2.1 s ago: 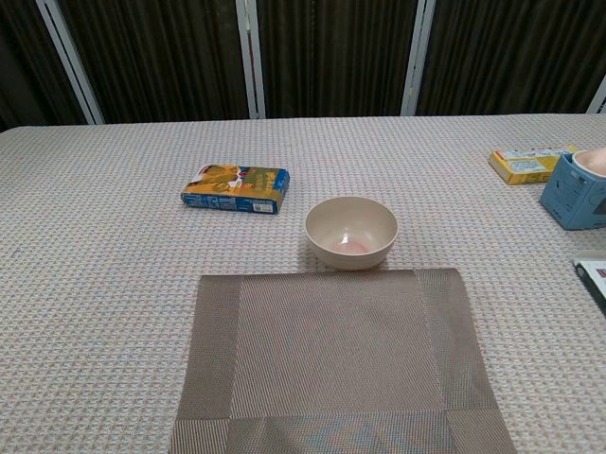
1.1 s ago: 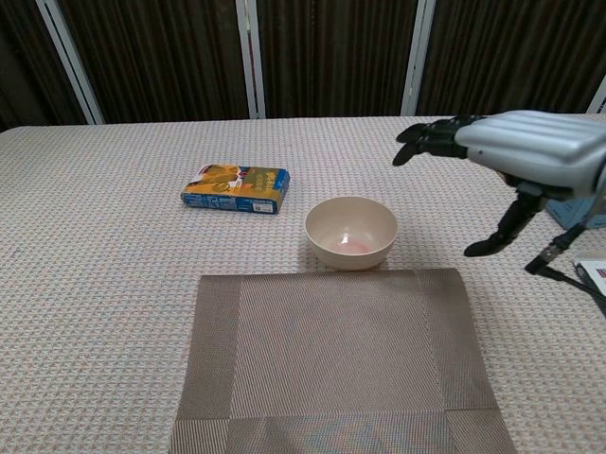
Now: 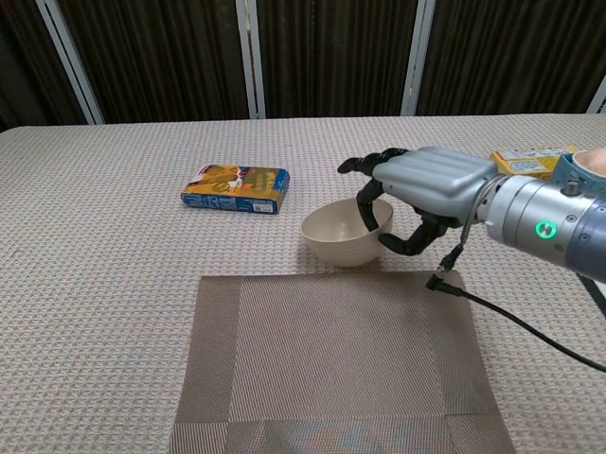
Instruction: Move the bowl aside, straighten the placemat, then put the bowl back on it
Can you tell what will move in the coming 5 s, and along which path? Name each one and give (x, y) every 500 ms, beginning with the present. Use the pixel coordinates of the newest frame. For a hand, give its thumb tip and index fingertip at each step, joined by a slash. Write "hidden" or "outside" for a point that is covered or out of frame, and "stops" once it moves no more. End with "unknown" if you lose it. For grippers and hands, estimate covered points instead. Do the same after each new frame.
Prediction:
beige bowl: (347, 232) (465, 169) (592, 213) (604, 248) (604, 268) stops
left robot hand: outside outside outside outside outside (13, 288)/(45, 210) (77, 426)/(141, 402) (122, 452)/(185, 444) (148, 452)/(202, 442) (165, 452)/(210, 439) (178, 452)/(211, 439)
right robot hand: (381, 237)/(373, 229) (507, 168)/(498, 158) outside outside outside outside outside outside outside outside outside

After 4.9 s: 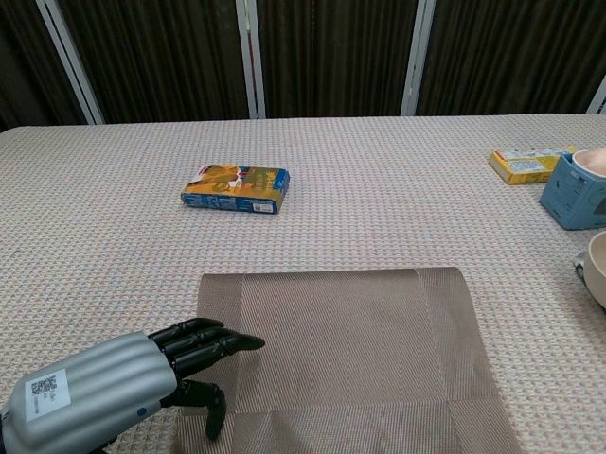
brown woven placemat: (339, 363) (340, 361) (341, 359) (334, 346) (310, 285) (240, 277) (241, 291) stops
left robot hand: (175, 452)/(212, 437) (187, 448)/(207, 449) (204, 395)/(217, 398) (235, 237)/(244, 233) (182, 134)/(189, 122) (75, 154)/(82, 129) (0, 177)/(4, 66) outside outside outside outside
right robot hand: outside outside outside outside outside outside outside (531, 273)/(441, 156) (444, 315)/(360, 219) (433, 333)/(348, 243) (424, 339)/(340, 250)

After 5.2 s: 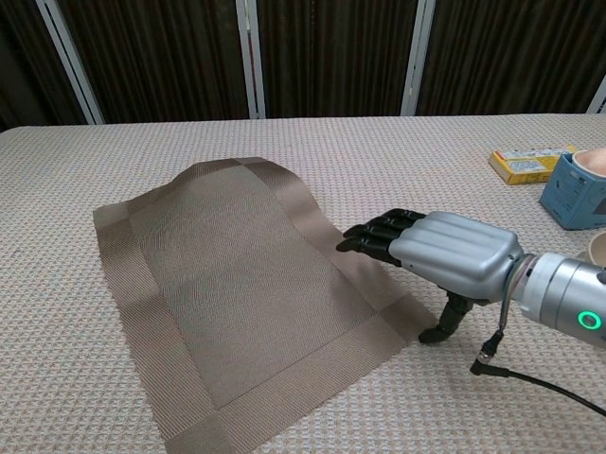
brown woven placemat: (241, 291) (235, 288) (234, 286) (226, 282) (227, 286) (263, 289) (325, 265) (333, 229) (320, 235) stops
left robot hand: outside outside outside outside outside outside outside outside outside (60, 268)/(116, 190) (155, 286)/(199, 226)
right robot hand: (420, 338)/(338, 248) (402, 318)/(323, 231) (401, 318)/(328, 244) (377, 282)/(328, 245) (372, 276)/(363, 278) (410, 256)/(404, 262) (455, 174)/(448, 181) (463, 119)/(447, 103) (537, 120)/(476, 21) outside outside

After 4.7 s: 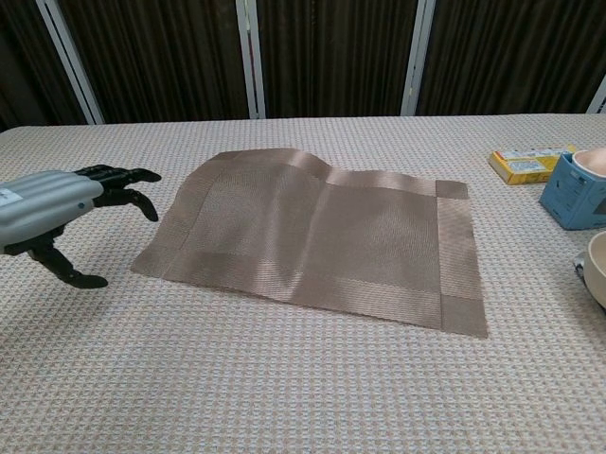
brown woven placemat: (320, 235) (320, 235) (320, 235) (320, 235) (325, 235) (320, 241) (325, 257) (329, 294) (326, 314) (319, 328) (312, 336)
left robot hand: (105, 283)/(155, 219) (177, 288)/(218, 229) (204, 295)/(244, 236) (212, 294)/(250, 238) (225, 268)/(255, 252) (223, 274)/(237, 274) (224, 296)/(235, 298) (225, 347)/(237, 351) (222, 375)/(235, 381) (206, 410)/(251, 357) (154, 386)/(234, 243)

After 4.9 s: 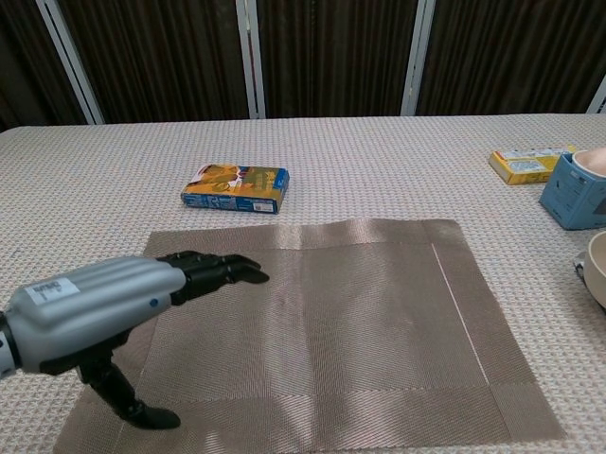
beige bowl: (604, 270) (604, 270) (604, 270) (604, 270) (604, 229) (510, 203) (374, 227) (321, 258) (314, 267) (313, 272) (312, 275)
left robot hand: (178, 421)/(267, 278) (60, 247)/(104, 105) outside outside outside outside outside outside outside outside outside
right robot hand: outside outside outside outside outside (490, 255)/(492, 219) (390, 278)/(394, 255) (350, 303)/(347, 288) outside outside outside

